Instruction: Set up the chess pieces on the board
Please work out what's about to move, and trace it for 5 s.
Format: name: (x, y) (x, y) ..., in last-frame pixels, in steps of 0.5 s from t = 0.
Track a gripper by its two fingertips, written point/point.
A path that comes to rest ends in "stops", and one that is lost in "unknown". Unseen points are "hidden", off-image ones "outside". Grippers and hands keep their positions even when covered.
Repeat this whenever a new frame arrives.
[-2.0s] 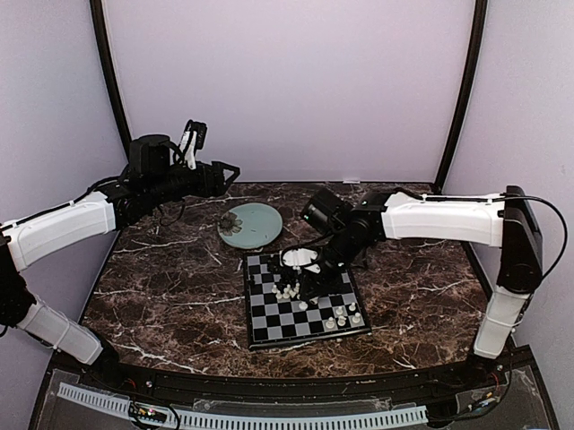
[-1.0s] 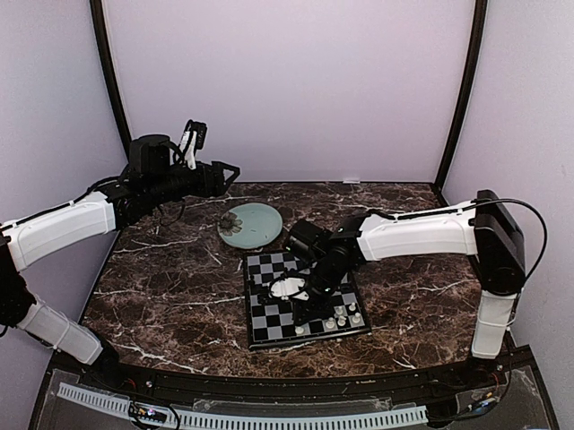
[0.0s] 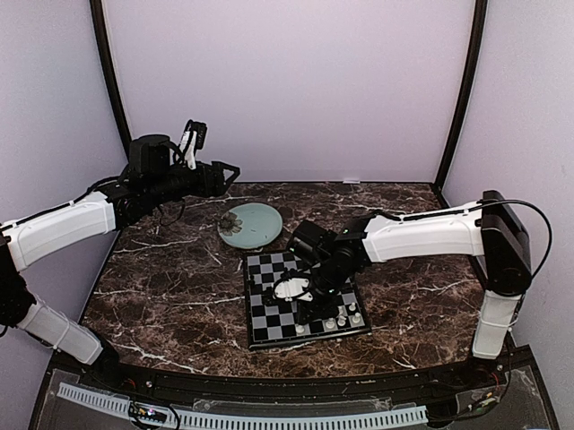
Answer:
robot's right gripper: (301, 324)/(300, 318) (304, 324)/(303, 318) (305, 328)/(303, 319) (304, 326)/(303, 320) (302, 319)/(300, 309) (301, 273)/(301, 266) (299, 281)/(299, 274) (299, 277)/(300, 269) (299, 285)/(300, 279) (301, 291)/(301, 283) (299, 290)/(299, 283)

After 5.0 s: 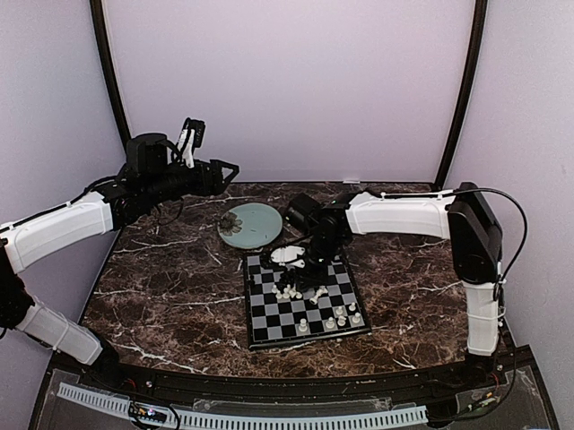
white chess bishop: (297, 288) (297, 288) (297, 288) (296, 287) (293, 287) (291, 314) (290, 329) stops
robot's right gripper: (299, 291)/(299, 283) (295, 288)/(295, 281) (295, 287)/(295, 283) (295, 280)/(295, 277) (291, 293)/(290, 290) (287, 322)/(286, 319) (287, 328)/(286, 325) (287, 330)/(286, 324) (283, 309)/(282, 300) (320, 270)/(321, 263) (333, 270)/(335, 264)

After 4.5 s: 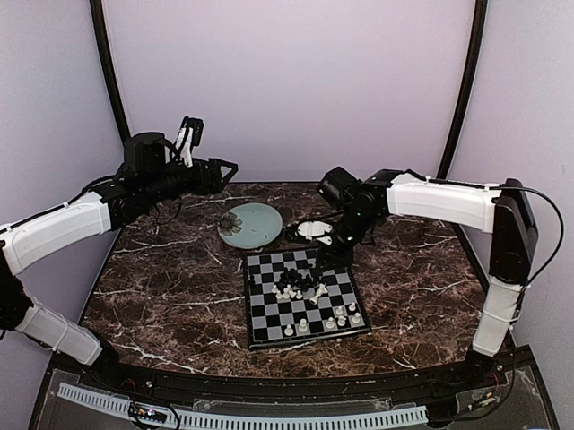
white chess king: (317, 296) (317, 296) (317, 296) (316, 296) (314, 297) (314, 296) (313, 291) (312, 279) (312, 266) (312, 251) (311, 240)
white chess pawn: (324, 289) hidden hidden hidden hidden hidden hidden hidden (327, 316) stops
robot's left gripper: (214, 166)/(236, 168) (214, 166)/(237, 169) (215, 167)/(237, 169) (215, 167)/(237, 169) (215, 167)/(237, 169) (215, 167)/(237, 169) (215, 167)/(237, 169) (215, 167)/(237, 169) (220, 173)/(242, 175) (264, 217)/(281, 217) (290, 239)/(299, 233)
robot's right gripper: (318, 271)/(319, 263) (333, 270)/(335, 264) (323, 286)/(323, 281) (323, 293)/(322, 285) (321, 298)/(320, 290) (321, 299)/(320, 290) (317, 300)/(316, 293) (315, 298)/(315, 293) (315, 281)/(315, 276) (317, 254)/(317, 250) (314, 246)/(315, 242)

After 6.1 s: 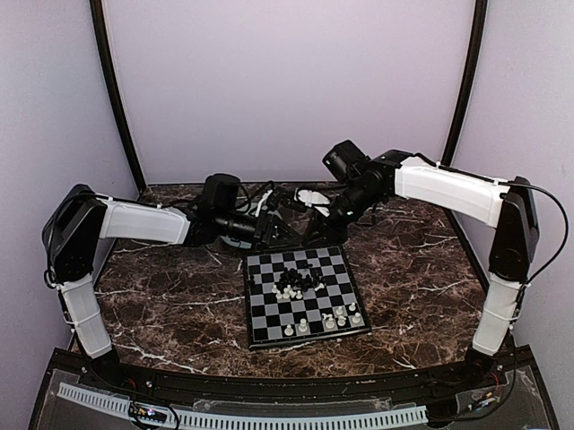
white chess king: (303, 240) (302, 240) (301, 228) (299, 220) (299, 218) (298, 216) (291, 206) (308, 234) (309, 297) (316, 327) hidden
robot's left gripper: (299, 244)/(301, 241) (299, 244)/(301, 242) (295, 229)/(295, 228) (293, 220)/(292, 220) (293, 218)/(292, 218) (292, 216)/(291, 216) (289, 217)/(289, 217) (257, 180)/(269, 187) (229, 182)/(250, 186) stops
robot's right gripper: (304, 246)/(305, 242) (305, 249)/(306, 239) (329, 218)/(327, 217) (311, 225)/(306, 230) (306, 214)/(302, 220) (304, 214)/(301, 218) (296, 208)/(295, 210) (316, 232)/(317, 230) (315, 301)/(314, 296) (322, 327)/(321, 322) (324, 328)/(322, 322)

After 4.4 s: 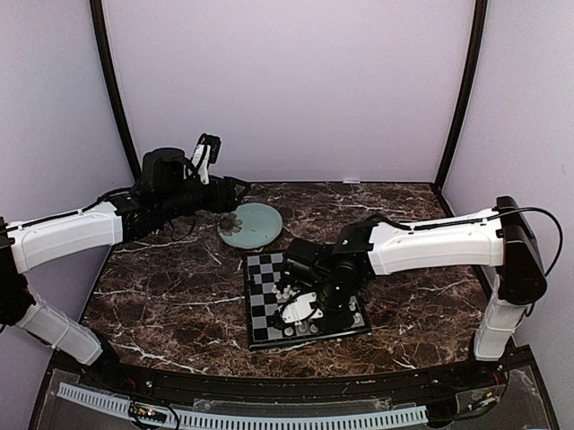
robot's left gripper: (227, 183)/(249, 186) (228, 183)/(249, 186) (229, 182)/(250, 186) (229, 182)/(250, 186) (229, 183)/(250, 186) (230, 183)/(251, 186) (250, 186)/(267, 193) (259, 201)/(275, 210) stops
robot's right gripper: (322, 326)/(320, 322) (324, 327)/(322, 322) (324, 331)/(321, 320) (320, 328)/(319, 322) (317, 326)/(315, 320) (315, 325)/(312, 313) (343, 263)/(344, 252) (338, 299)/(338, 289) (325, 309)/(325, 299) (324, 310)/(322, 298) (323, 314)/(320, 300)

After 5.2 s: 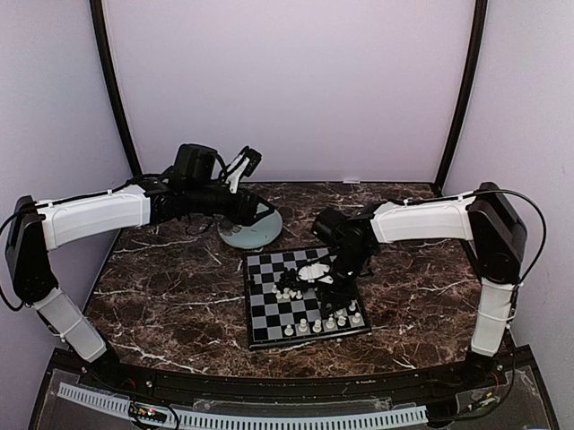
white chess pawn: (331, 314) (334, 310) (334, 307) (334, 305) (334, 305) (332, 305) (328, 303) stops
robot's right gripper: (323, 315)/(321, 301) (324, 310)/(322, 298) (322, 303)/(321, 291) (334, 291)/(331, 280) (336, 298)/(332, 287) (334, 305)/(330, 296) (329, 301)/(327, 296) (331, 299)/(329, 291) (329, 302)/(326, 291) stops

